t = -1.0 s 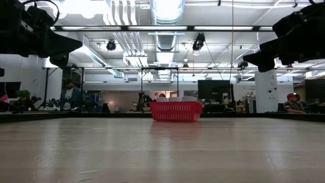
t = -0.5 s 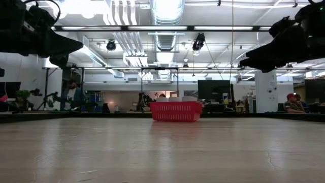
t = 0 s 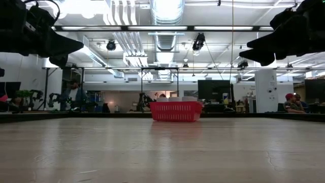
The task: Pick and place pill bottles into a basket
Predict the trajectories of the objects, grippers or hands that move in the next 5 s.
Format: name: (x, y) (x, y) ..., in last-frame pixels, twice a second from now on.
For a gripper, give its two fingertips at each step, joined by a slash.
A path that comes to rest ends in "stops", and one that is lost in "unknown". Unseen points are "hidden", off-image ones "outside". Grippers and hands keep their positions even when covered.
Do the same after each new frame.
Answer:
robot's left gripper: (82, 50)/(82, 50) (82, 50)/(82, 50) (83, 49)/(83, 49) (82, 50)/(82, 50) (86, 56)/(86, 56) (87, 59)/(87, 59) (87, 62)/(87, 62) (88, 67)/(88, 67) (88, 69)/(88, 69) stops
robot's right gripper: (246, 46)/(239, 54) (248, 44)/(240, 53) (249, 46)/(241, 54) (249, 45)/(241, 55) (243, 59)/(243, 64) stops

